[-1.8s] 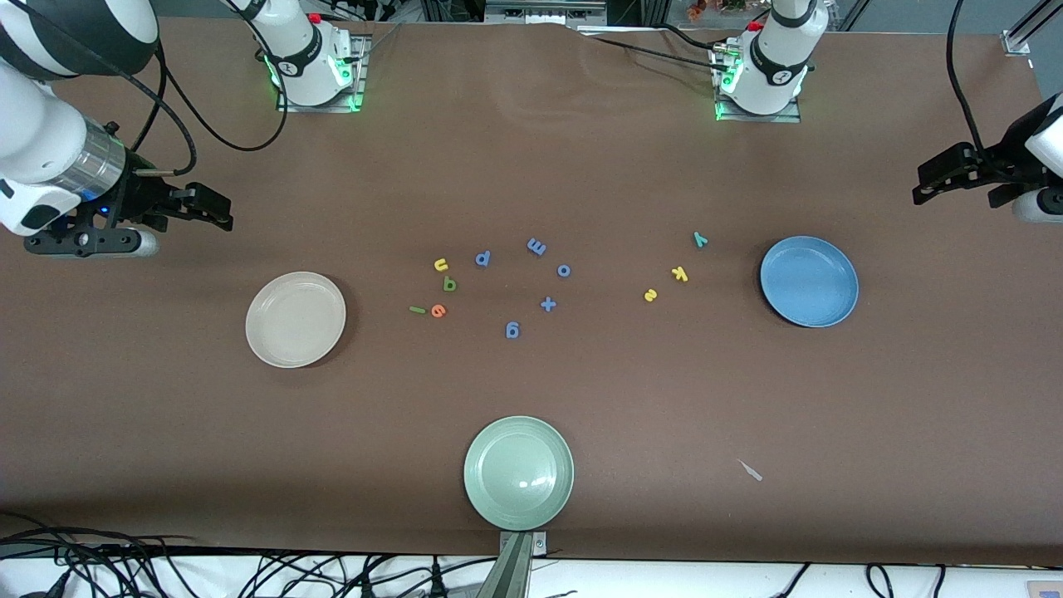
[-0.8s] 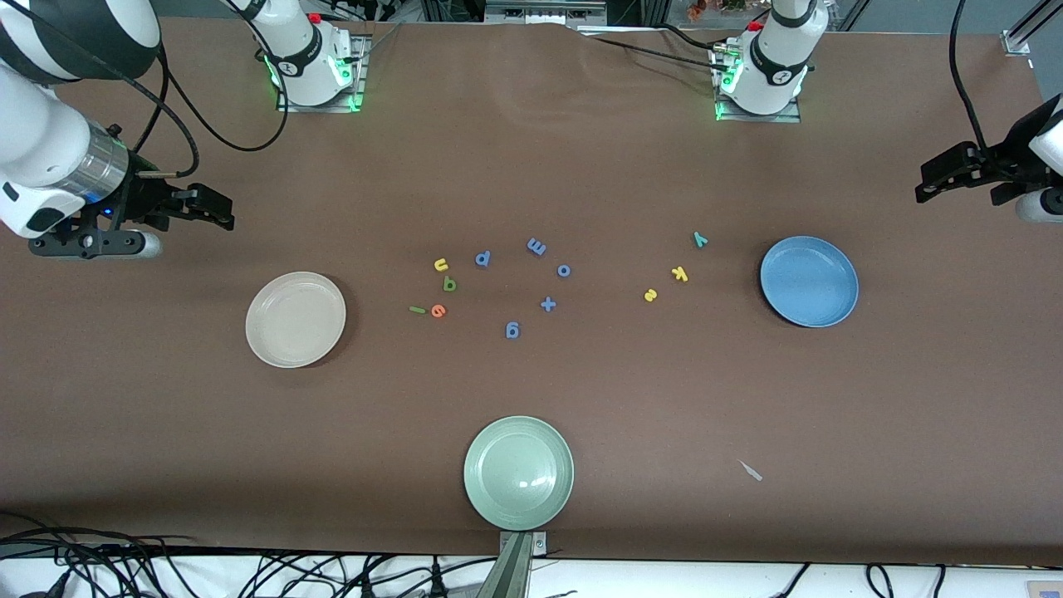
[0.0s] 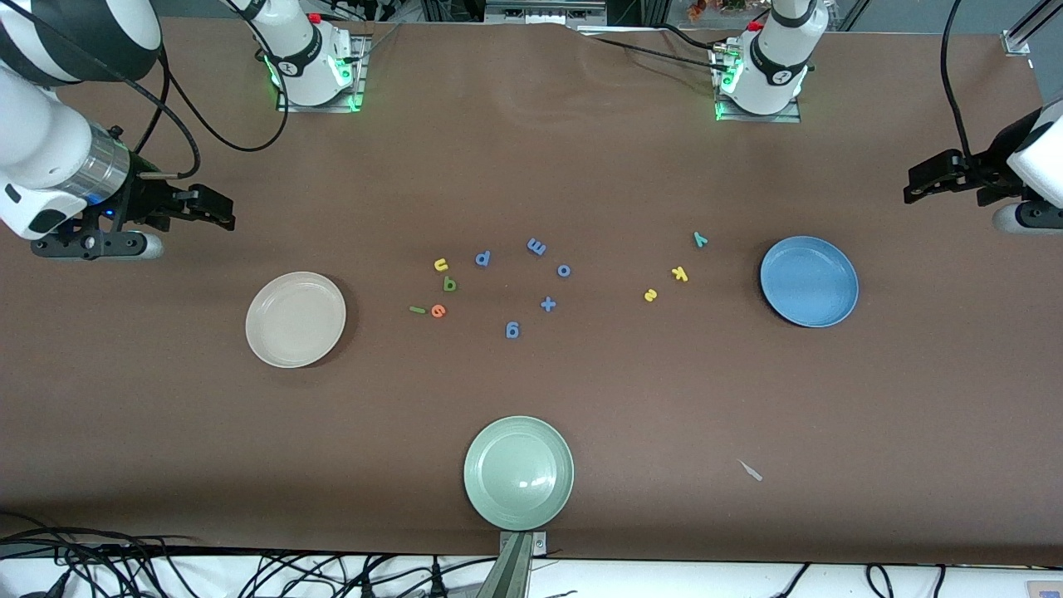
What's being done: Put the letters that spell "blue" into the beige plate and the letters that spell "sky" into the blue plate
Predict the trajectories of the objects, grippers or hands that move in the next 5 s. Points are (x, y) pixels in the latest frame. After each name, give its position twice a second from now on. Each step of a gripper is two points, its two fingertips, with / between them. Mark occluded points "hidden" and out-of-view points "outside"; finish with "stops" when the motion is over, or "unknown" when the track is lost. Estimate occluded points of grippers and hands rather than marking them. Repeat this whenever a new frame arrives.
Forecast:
robot's left gripper: (907, 196)/(978, 196) (906, 195)/(977, 196) (889, 209)/(957, 208) (880, 219)/(947, 217) (844, 245)/(904, 240) (799, 268)/(849, 255) (786, 268)/(831, 255) (735, 253)/(774, 239) (708, 248)/(742, 233) (696, 242)/(726, 229) (698, 241)/(719, 231)
robot's right gripper: (171, 226)/(230, 225) (171, 226)/(230, 225) (172, 226)/(231, 225) (172, 226)/(231, 225) (173, 227)/(232, 226) (174, 227)/(233, 226) (177, 227)/(235, 225) (246, 250)/(301, 249) (340, 274)/(389, 280) (380, 293)/(426, 298) (391, 307)/(433, 293)

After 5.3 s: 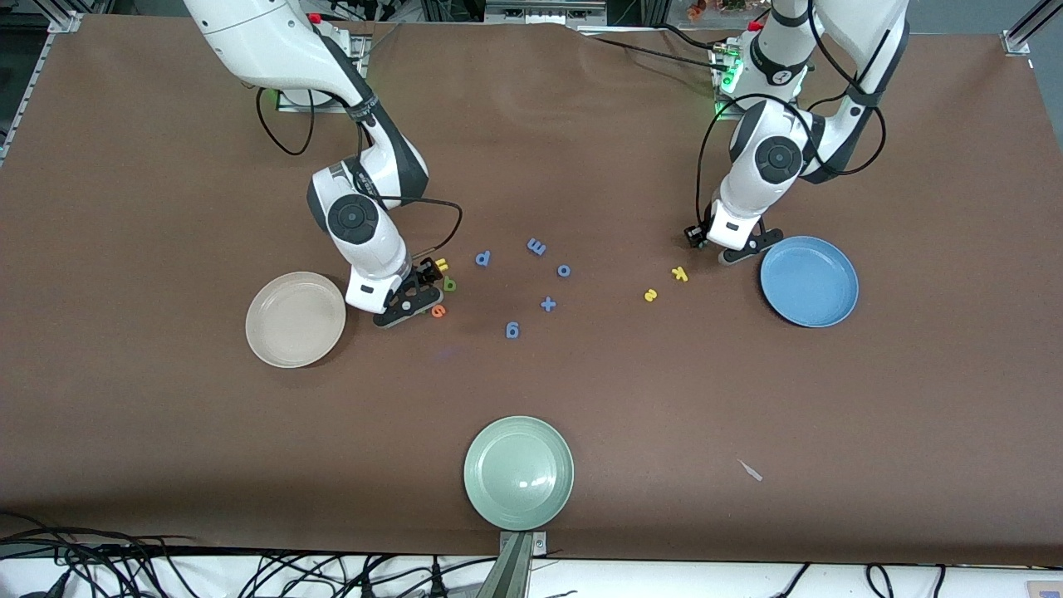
robot's left gripper: (699, 239)/(716, 231) (700, 238)/(714, 232) (702, 239)/(711, 235) (718, 243)/(728, 239) (804, 253)/(814, 249) (803, 255)/(817, 249) (792, 264)/(815, 253) (734, 262)/(755, 250) (680, 269)/(700, 257) stops
robot's right gripper: (390, 307)/(429, 288) (385, 321)/(422, 298) (389, 323)/(421, 302) (398, 322)/(419, 308) (406, 319)/(423, 308) (412, 317)/(416, 314) (380, 316)/(384, 314) (302, 313)/(306, 311) (290, 314)/(316, 305) (371, 301)/(406, 297) (424, 305)/(460, 306)

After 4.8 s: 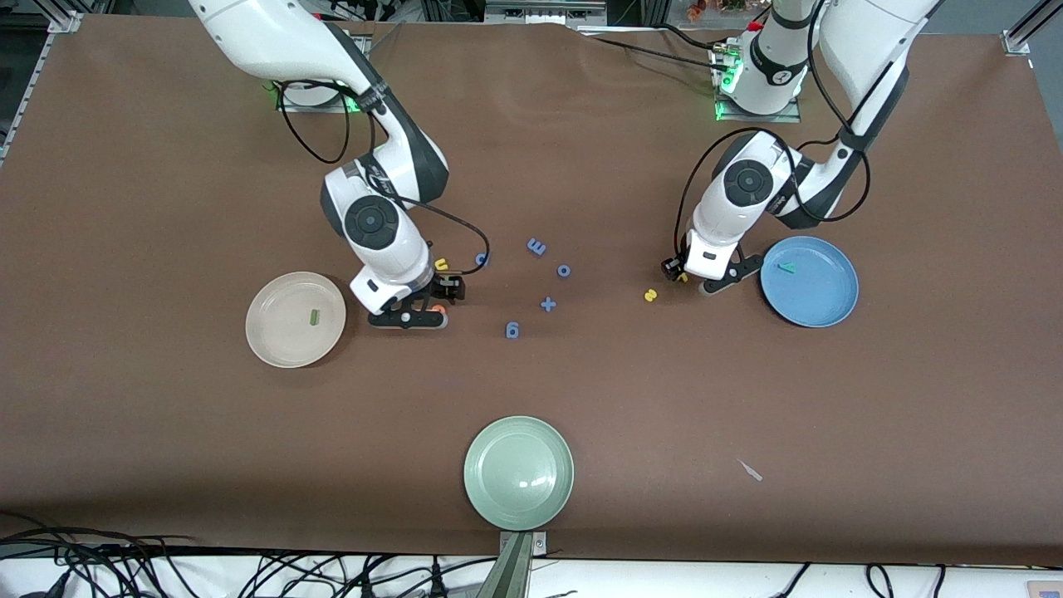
orange letter e: (438, 311) (438, 311) (439, 312) (440, 314) hidden hidden hidden (319, 294) stops
yellow letter k: (679, 272) hidden hidden hidden hidden hidden hidden (799, 296) stops
robot's left gripper: (677, 274)/(697, 262) (678, 277)/(695, 267) (679, 275)/(691, 268) (709, 283)/(718, 277) (792, 291)/(802, 285) (804, 287)/(821, 279) (760, 291)/(784, 279) (678, 288)/(699, 274) (647, 292)/(666, 276) stops
robot's right gripper: (414, 300)/(451, 301) (426, 309)/(462, 310) (427, 309)/(459, 310) (436, 312)/(450, 312) (377, 324)/(392, 322) (305, 309)/(320, 307) (306, 301)/(338, 297) (393, 279)/(425, 281) (431, 273)/(461, 277) (439, 276)/(467, 279) (447, 282)/(450, 282)

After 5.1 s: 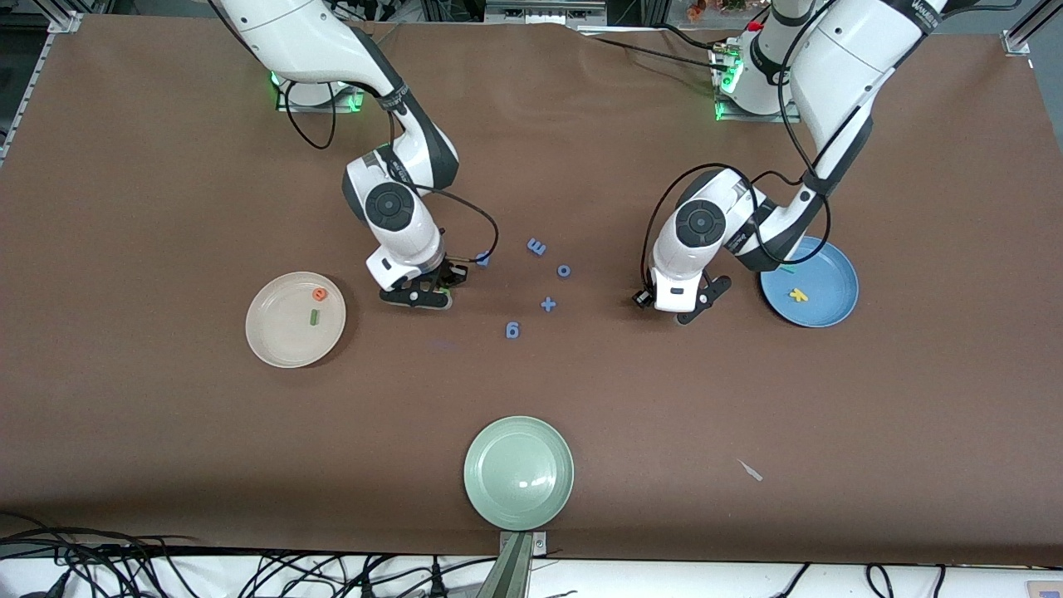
green letter b: (442, 289) (407, 300) (326, 309) (316, 312) (325, 313) stops
robot's left gripper: (651, 299)/(667, 284) (650, 298)/(666, 285) (651, 296)/(662, 287) (665, 305)/(674, 296) (727, 300)/(738, 292) (791, 279)/(804, 274) (804, 274)/(824, 267) (814, 283)/(839, 273) (860, 287)/(901, 266) (912, 292)/(964, 261) (968, 268)/(1025, 237)
robot's right gripper: (441, 285)/(445, 286) (419, 291)/(423, 292) (308, 301)/(313, 300) (306, 300)/(326, 297) (360, 283)/(389, 284) (421, 251)/(454, 258) (423, 248)/(456, 255) (427, 256)/(459, 261) (439, 261)/(454, 263) (421, 271)/(427, 272) (383, 281)/(399, 283)

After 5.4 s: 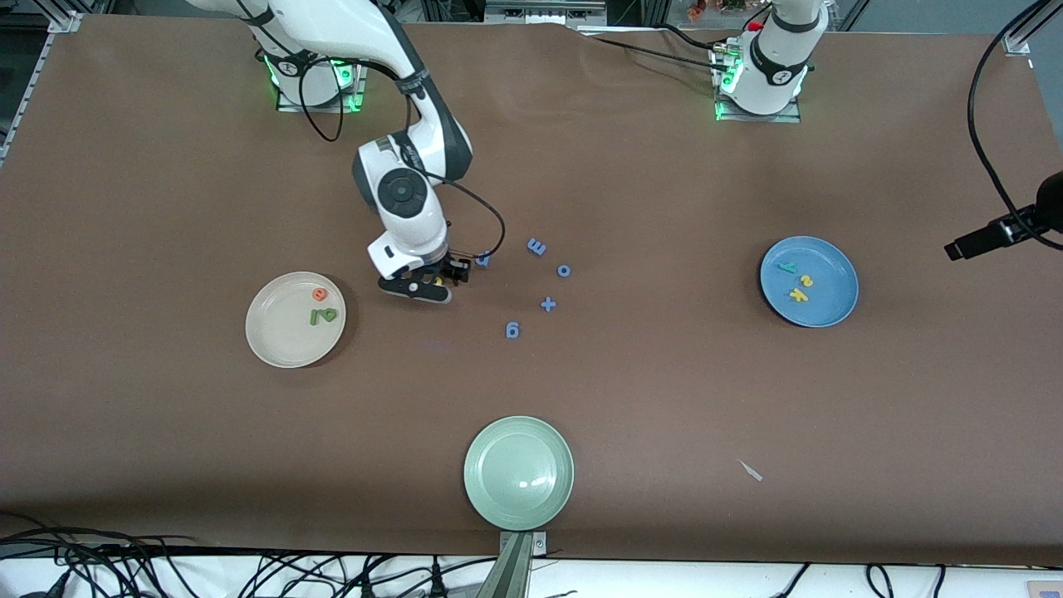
yellow letter u: (438, 281) (438, 282) (432, 284) (384, 293) (326, 299) (295, 305) (306, 316) stops
robot's left gripper: (952, 249)/(1011, 223) (951, 221)/(1016, 197) (933, 202)/(999, 180) (929, 208)/(993, 187) (937, 210)/(1001, 188) (933, 206)/(998, 184) (940, 199)/(1005, 177) (936, 193)/(1007, 185) stops
robot's right gripper: (424, 275)/(456, 282) (422, 279)/(454, 286) (427, 281)/(447, 286) (415, 286)/(426, 288) (305, 296)/(318, 296) (279, 300)/(292, 299) (269, 305)/(303, 302) (254, 309)/(303, 305) (241, 322)/(294, 317) (248, 305)/(302, 295) (140, 238)/(199, 229)

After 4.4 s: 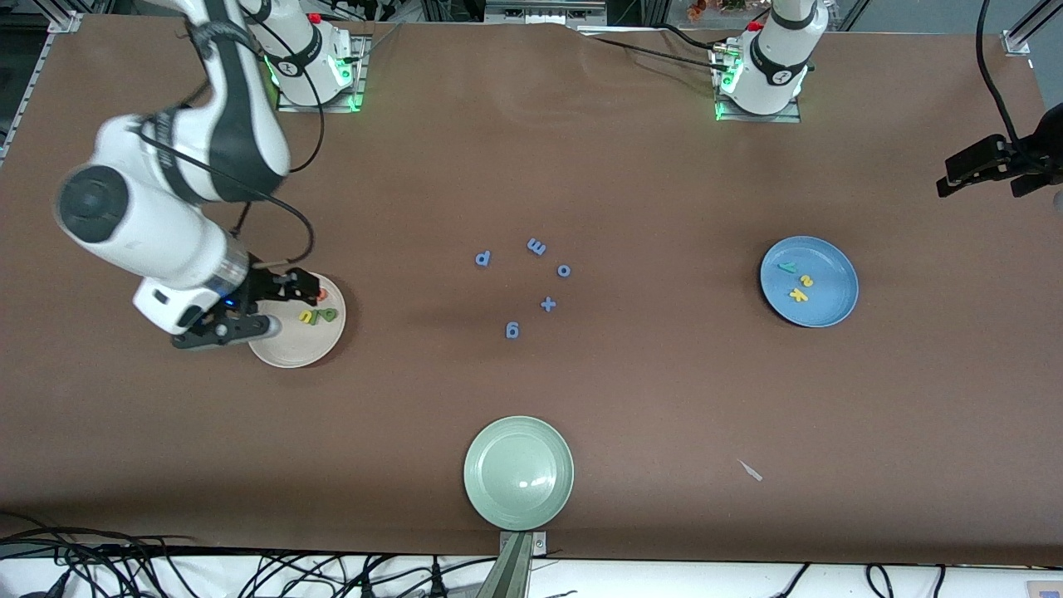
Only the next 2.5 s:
robot's left gripper: (940, 189)/(1012, 187) (939, 189)/(1011, 187) (936, 188)/(1009, 187) (917, 182)/(993, 185) (932, 188)/(1008, 187) (925, 190)/(1000, 192)
robot's right gripper: (258, 311)/(312, 301) (152, 250)/(210, 241) (132, 203)/(196, 198) (141, 211)/(204, 207) (143, 217)/(206, 214) (143, 218)/(206, 215)

